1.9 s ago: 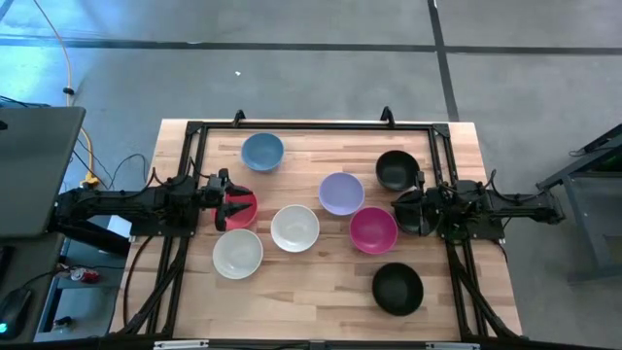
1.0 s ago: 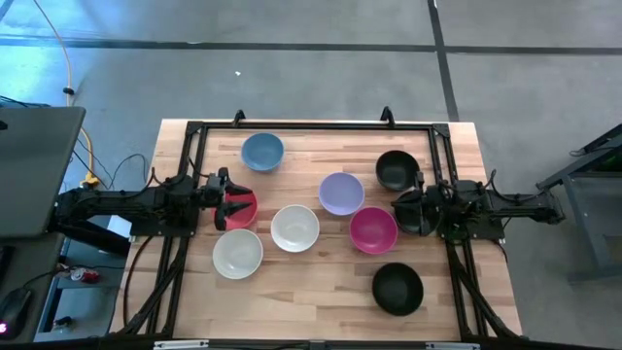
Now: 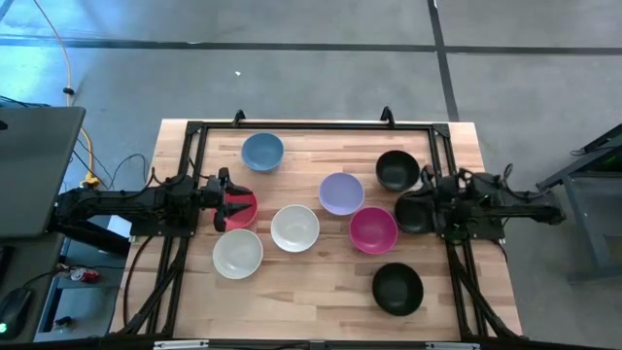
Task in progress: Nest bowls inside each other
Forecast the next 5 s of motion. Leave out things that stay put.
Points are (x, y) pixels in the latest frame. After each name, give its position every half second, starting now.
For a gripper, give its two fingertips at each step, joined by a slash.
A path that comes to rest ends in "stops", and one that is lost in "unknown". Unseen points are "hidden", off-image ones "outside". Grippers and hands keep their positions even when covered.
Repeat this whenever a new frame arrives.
robot's right gripper: (401, 198)/(401, 197) (424, 156)/(424, 156) (429, 151)/(429, 151) (419, 144)/(421, 143) (414, 145)/(418, 142) (407, 148)/(410, 145) (400, 149)/(402, 145) (380, 164)/(382, 160) (368, 168)/(370, 164) (360, 178)/(361, 174) (359, 185)/(361, 181)

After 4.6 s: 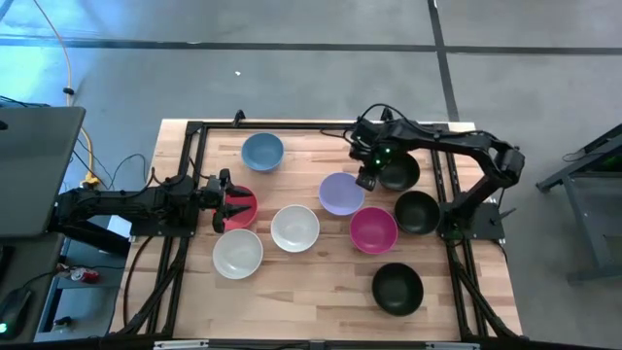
lavender bowl: (341, 193) (341, 193) (336, 195) (336, 195) (336, 195) (336, 195) (336, 195) (340, 196) (342, 196) (330, 202) (318, 207)
robot's right gripper: (360, 180)/(361, 176) (358, 185)/(360, 181) (351, 182)/(352, 178) (353, 185)/(355, 180) (349, 183)/(351, 178) (349, 184)/(352, 179) (350, 185)/(353, 179) (351, 181)/(351, 180) (350, 177)/(350, 177) (340, 165)/(340, 165) (333, 183)/(333, 183)

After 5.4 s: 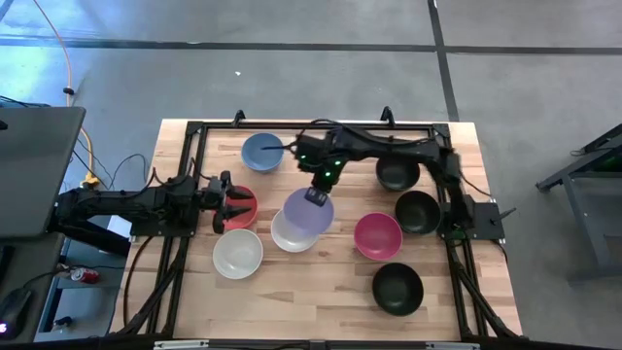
lavender bowl: (308, 211) (300, 226) (297, 228) (299, 229) (305, 227) stops
robot's left gripper: (253, 198)/(252, 209) (253, 200)/(252, 210) (253, 200)/(252, 210) (253, 200)/(252, 211) (253, 200)/(252, 211) (253, 200)/(252, 211) (252, 189)/(253, 199) (238, 162)/(244, 171) (242, 130)/(251, 134) (244, 121)/(253, 126) (240, 134)/(248, 141)
robot's right gripper: (317, 191)/(317, 191) (308, 203)/(308, 203) (300, 206)/(300, 206) (306, 208)/(306, 208) (314, 205)/(314, 205) (312, 207)/(313, 202) (309, 195)/(309, 188) (321, 154)/(319, 145) (340, 147)/(337, 137) (355, 162)/(351, 152) (354, 162)/(351, 152)

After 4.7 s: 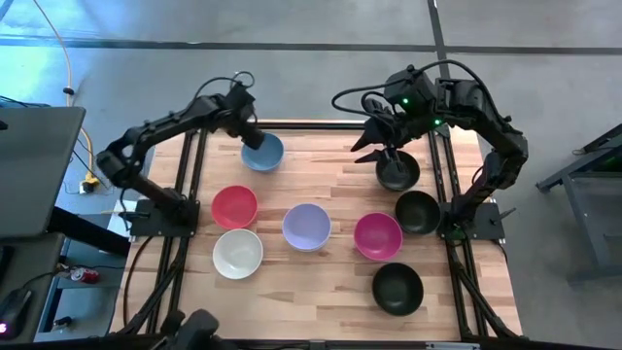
blue bowl: (262, 152) (262, 152) (262, 152) (264, 154) (263, 158) (274, 159) (294, 175) (300, 196) (303, 213) (304, 218) (304, 223)
robot's left gripper: (243, 130)/(251, 135) (242, 137)/(249, 143) (244, 140)/(251, 147) (246, 143)/(248, 145) (249, 145)/(249, 145) (262, 140)/(262, 140) (287, 155)/(287, 155) (299, 174)/(299, 174) (302, 189)/(302, 189) (309, 196)/(309, 196) (306, 198)/(306, 198)
robot's right gripper: (355, 162)/(352, 153) (354, 162)/(351, 152) (352, 161)/(349, 151) (352, 161)/(349, 152) (352, 161)/(349, 152) (352, 159)/(349, 149) (389, 156)/(384, 145) (423, 148)/(419, 136) (410, 154)/(405, 142) (423, 159)/(419, 147) (443, 160)/(440, 148)

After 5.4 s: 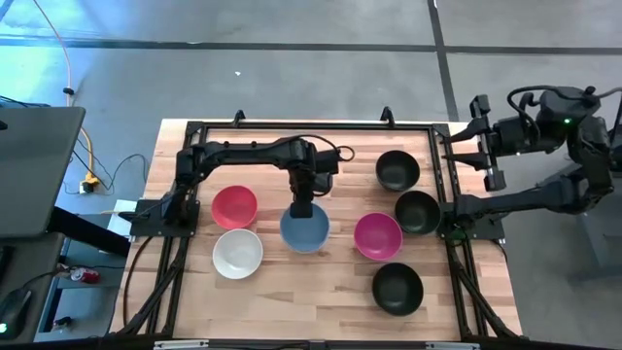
robot's left gripper: (306, 203)/(306, 203) (307, 200)/(307, 201) (312, 195)/(309, 205) (274, 172)/(274, 182) (245, 181)/(246, 191) (241, 178)/(242, 186) (235, 179)/(236, 188) (237, 182)/(237, 187) (238, 182)/(239, 188) stops
robot's right gripper: (436, 156)/(434, 144) (431, 156)/(428, 144) (429, 157)/(426, 145) (427, 164)/(424, 153) (419, 162)/(416, 151) (407, 168)/(404, 157) (409, 169)/(405, 159) stops

